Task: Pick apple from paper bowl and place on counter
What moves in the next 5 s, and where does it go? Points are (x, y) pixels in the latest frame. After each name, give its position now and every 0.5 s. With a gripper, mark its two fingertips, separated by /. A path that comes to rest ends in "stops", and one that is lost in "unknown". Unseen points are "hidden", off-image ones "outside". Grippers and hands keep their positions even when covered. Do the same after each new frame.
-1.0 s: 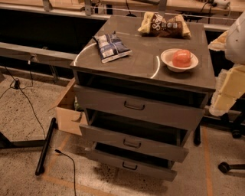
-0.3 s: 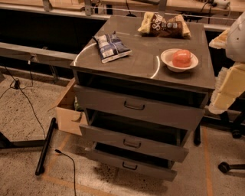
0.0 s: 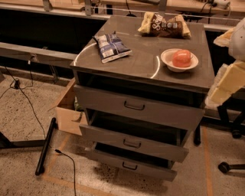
robot gripper with yellow fingers: (210, 104)/(215, 42) (208, 93)/(234, 48) (204, 79)/(239, 46) (200, 76)/(236, 44) (188, 68)/(224, 43) (181, 62)/(215, 43) (179, 59)/(209, 42) (177, 58)/(201, 43) (174, 61)/(191, 49) (173, 63)/(184, 53) (171, 64)/(180, 53)

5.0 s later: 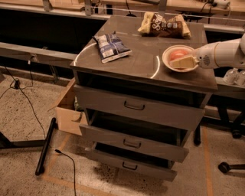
red apple: (179, 58) (175, 52) (167, 42) (164, 36) (154, 35) (147, 37) (141, 41) (138, 44) (137, 47) stops
robot gripper with yellow fingers: (171, 64)/(180, 53) (167, 59)/(176, 48) (159, 49)/(168, 38) (156, 44)/(165, 32) (145, 42)/(155, 31) (139, 44)/(148, 32) (134, 47)/(143, 36) (131, 51)/(139, 40) (130, 54)/(139, 44) (127, 59)/(142, 41) (128, 58)/(147, 39)

